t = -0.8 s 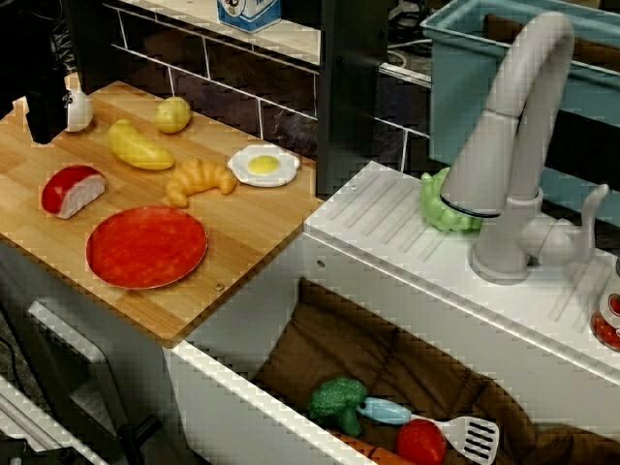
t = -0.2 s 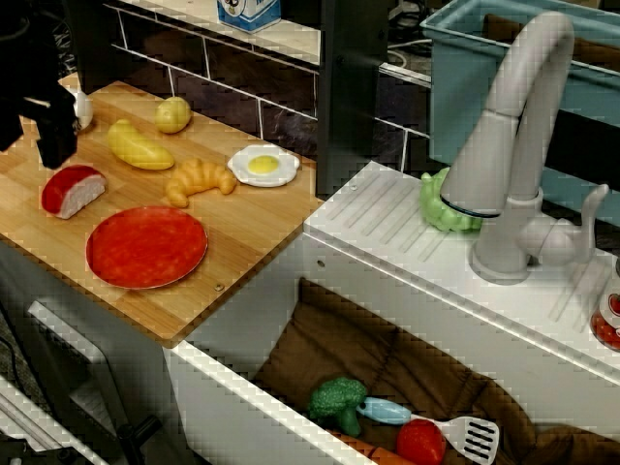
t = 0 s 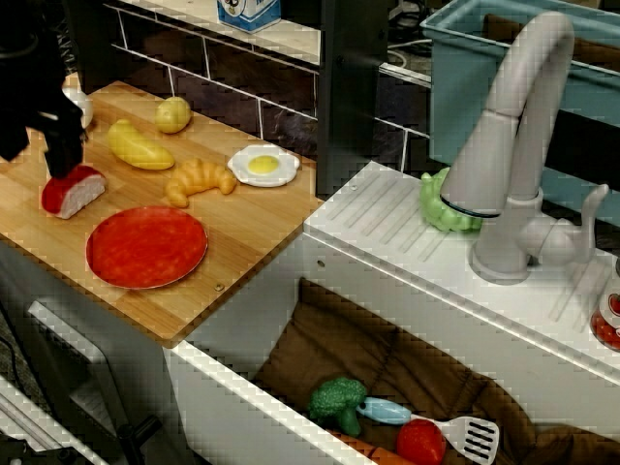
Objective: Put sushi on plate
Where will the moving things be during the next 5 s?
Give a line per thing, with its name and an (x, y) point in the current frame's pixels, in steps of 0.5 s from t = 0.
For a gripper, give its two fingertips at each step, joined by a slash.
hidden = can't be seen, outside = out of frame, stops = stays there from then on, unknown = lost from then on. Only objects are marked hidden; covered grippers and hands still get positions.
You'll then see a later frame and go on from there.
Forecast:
red and white sushi: (73, 191) (58, 184) (48, 179) hidden hidden hidden hidden (84, 229) (92, 234) (100, 239) (100, 239)
black robot gripper: (10, 158)/(60, 176) (19, 172)/(67, 188) (24, 180)/(72, 195) outside outside outside outside (60, 226)/(109, 249) (59, 225)/(112, 247) stops

